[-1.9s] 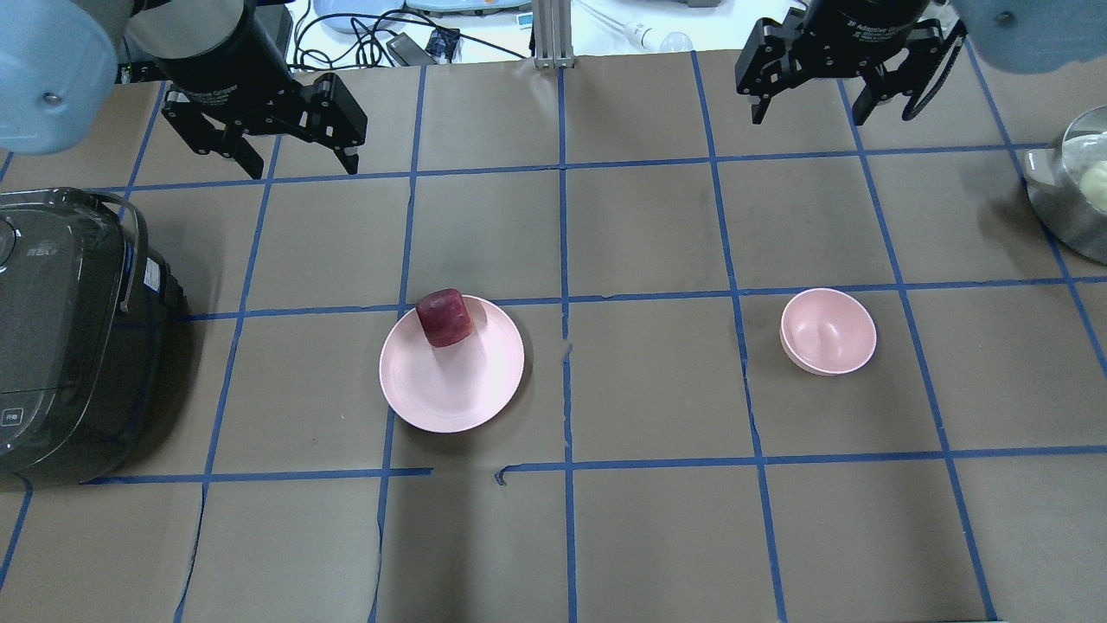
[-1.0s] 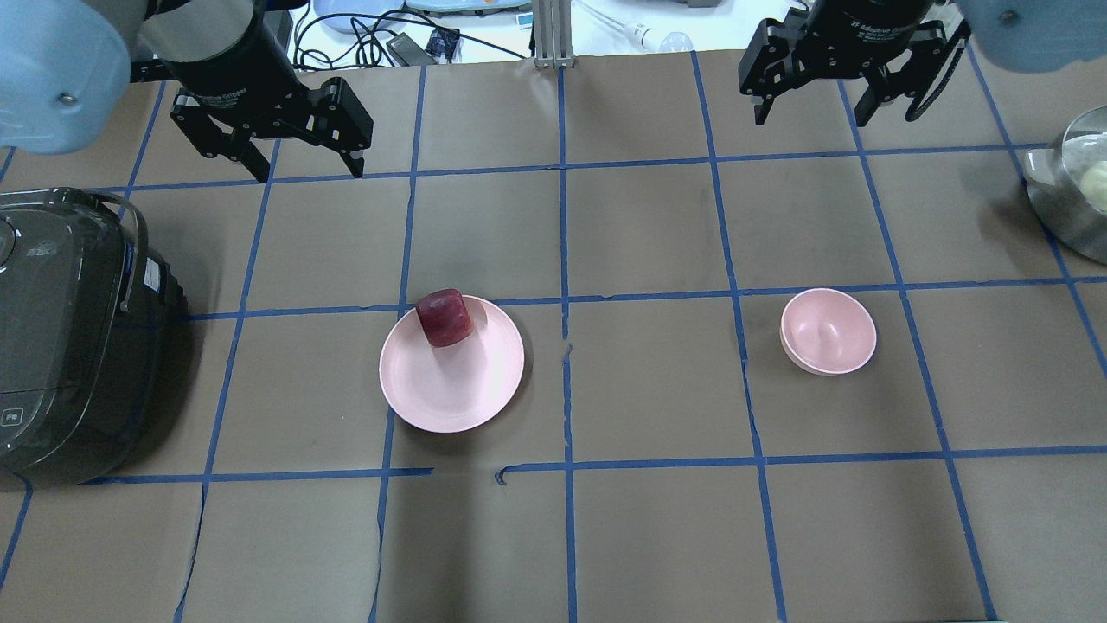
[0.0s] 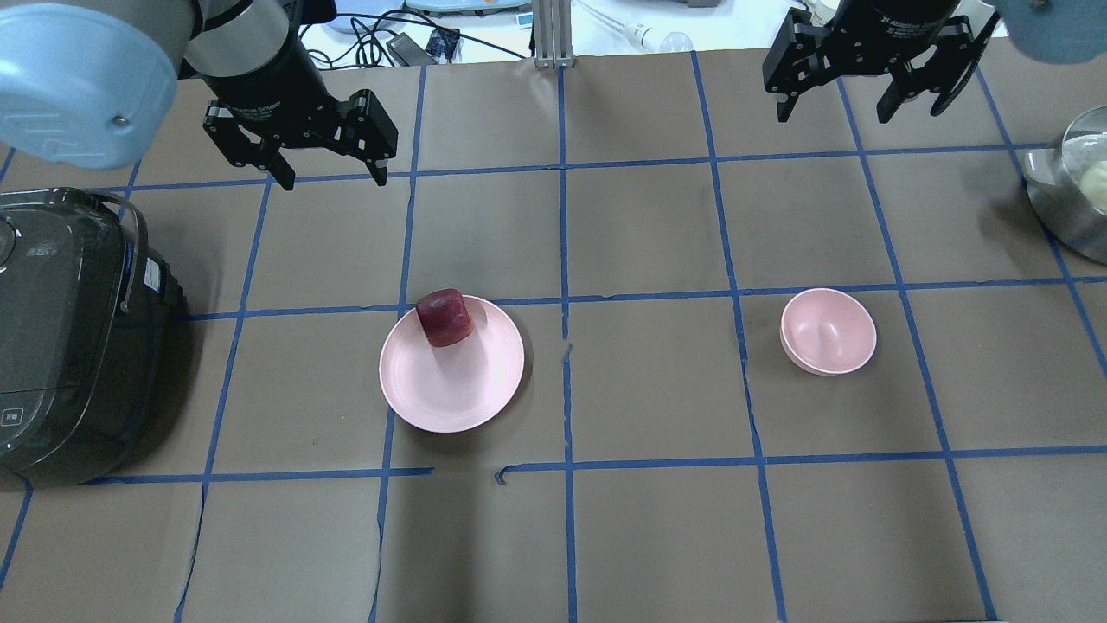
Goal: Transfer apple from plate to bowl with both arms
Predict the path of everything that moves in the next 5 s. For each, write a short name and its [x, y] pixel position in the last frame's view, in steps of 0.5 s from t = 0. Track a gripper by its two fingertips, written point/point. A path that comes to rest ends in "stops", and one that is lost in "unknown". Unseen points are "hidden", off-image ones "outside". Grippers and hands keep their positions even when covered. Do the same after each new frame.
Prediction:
dark red apple: [445, 317] [445, 317] [445, 317] [445, 317] [445, 317] [447, 310] [453, 289] [455, 248] [452, 235] stops
small pink bowl: [828, 331] [828, 331] [828, 331] [828, 331] [828, 331] [828, 331] [828, 331] [828, 331] [828, 320] [753, 306] [669, 311]
robot's left gripper: [297, 186]/[382, 180] [337, 210]/[415, 201] [373, 260]/[440, 246] [401, 284]/[464, 267] [416, 310]/[476, 293] [425, 328]/[474, 315] [436, 308]/[480, 297] [438, 253]/[484, 244] [434, 239]/[481, 232] stops
robot's right gripper: [788, 110]/[878, 115] [788, 112]/[878, 117] [788, 112]/[878, 117] [799, 113]/[888, 118] [860, 168]/[943, 165] [881, 269]/[952, 267] [855, 324]/[912, 326] [853, 344]/[881, 345] [869, 332]/[872, 332] [804, 304]/[807, 305] [709, 312]/[713, 312]

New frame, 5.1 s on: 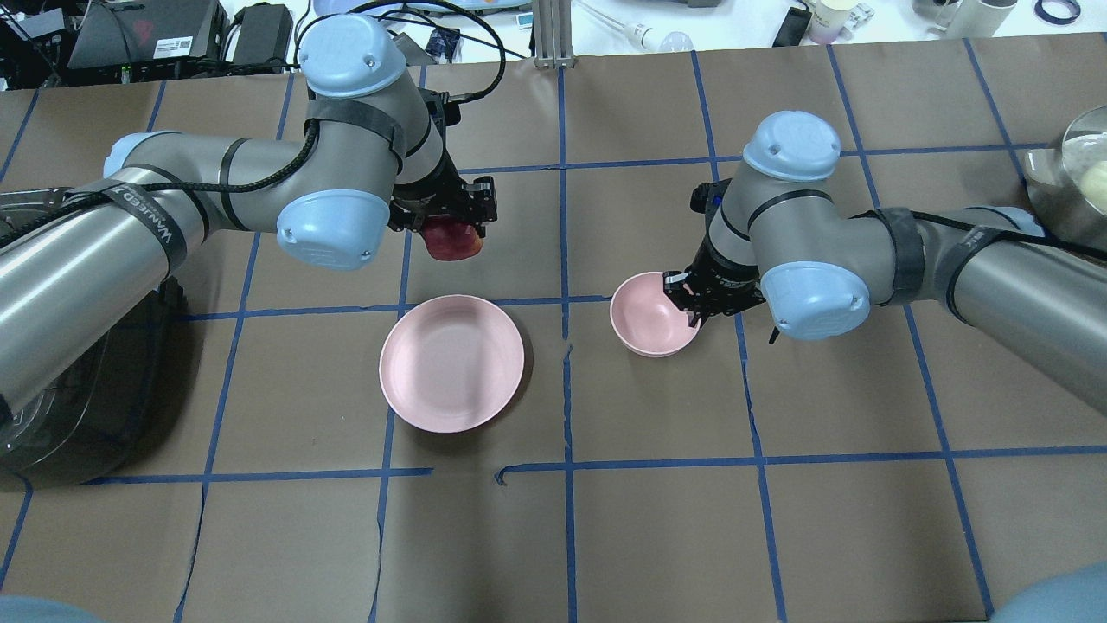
dark red apple: [451, 234] [461, 242] [512, 260] [568, 280] [614, 295] [631, 309] [638, 319] [633, 325] stops
robot's left gripper: [434, 237]/[481, 232] [441, 244]/[488, 239] [471, 255]/[518, 248] [539, 284]/[586, 271] [602, 299]/[647, 282] [618, 313]/[663, 298] [616, 325]/[664, 310] [606, 310]/[669, 290] [520, 238]/[588, 231] [372, 206]/[446, 213] [277, 169]/[360, 172]
robot's right gripper: [700, 315]/[703, 315] [673, 317]/[699, 321] [728, 247]/[793, 252] [792, 145]/[872, 149] [783, 97]/[875, 97] [771, 91]/[862, 94] stops

